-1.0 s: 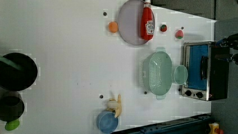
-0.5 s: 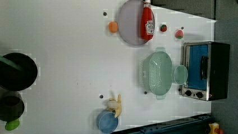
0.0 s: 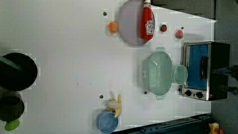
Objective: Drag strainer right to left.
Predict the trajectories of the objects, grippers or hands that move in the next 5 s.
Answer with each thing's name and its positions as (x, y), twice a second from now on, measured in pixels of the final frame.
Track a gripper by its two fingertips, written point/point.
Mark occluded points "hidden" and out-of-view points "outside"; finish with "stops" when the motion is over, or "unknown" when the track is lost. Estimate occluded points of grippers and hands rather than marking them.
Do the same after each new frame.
green oval strainer: (157, 73) (157, 73) (157, 73) (156, 73) (154, 70) (150, 70) (139, 71) (130, 71) (121, 68) (108, 70) (98, 70)
black robot gripper: (212, 71)/(220, 87) (175, 72)/(182, 88) (162, 72)/(165, 88) (149, 71)/(150, 87) (146, 67)/(146, 83) (142, 67)/(141, 82) (126, 67)/(124, 84) (119, 67)/(117, 84) (109, 64)/(108, 82) (94, 67)/(94, 86) (83, 67)/(82, 87)

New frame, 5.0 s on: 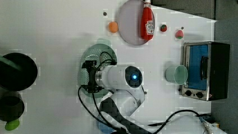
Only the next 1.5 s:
green oval strainer: (98, 70) (94, 69) stops
black robot gripper: (83, 67)/(82, 87) (79, 66)/(82, 86) (113, 63)/(116, 84) (188, 45)/(190, 67)

